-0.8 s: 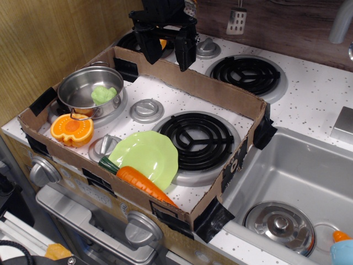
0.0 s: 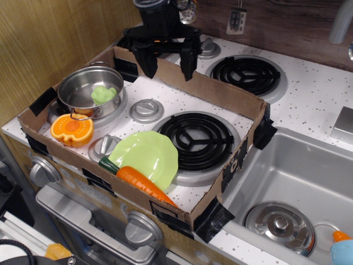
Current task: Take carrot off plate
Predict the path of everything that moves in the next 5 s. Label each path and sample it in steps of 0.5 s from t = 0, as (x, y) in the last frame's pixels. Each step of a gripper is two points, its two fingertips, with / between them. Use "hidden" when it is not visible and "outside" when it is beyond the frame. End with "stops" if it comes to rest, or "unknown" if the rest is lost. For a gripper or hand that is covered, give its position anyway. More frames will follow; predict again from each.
orange toy carrot: (139, 183) (139, 183) (139, 183) (139, 183) (139, 183) (140, 183) (142, 182) (145, 176) (149, 158) (174, 110) (178, 83)
black robot gripper: (151, 77)/(188, 79) (151, 95)/(192, 85) (146, 120)/(180, 100) (139, 150)/(170, 125) (135, 173)/(164, 144) (131, 180)/(160, 151) (128, 185)/(156, 156) (131, 187)/(154, 161) (134, 169)/(154, 149) (160, 121)/(177, 103) (166, 93)/(182, 77)

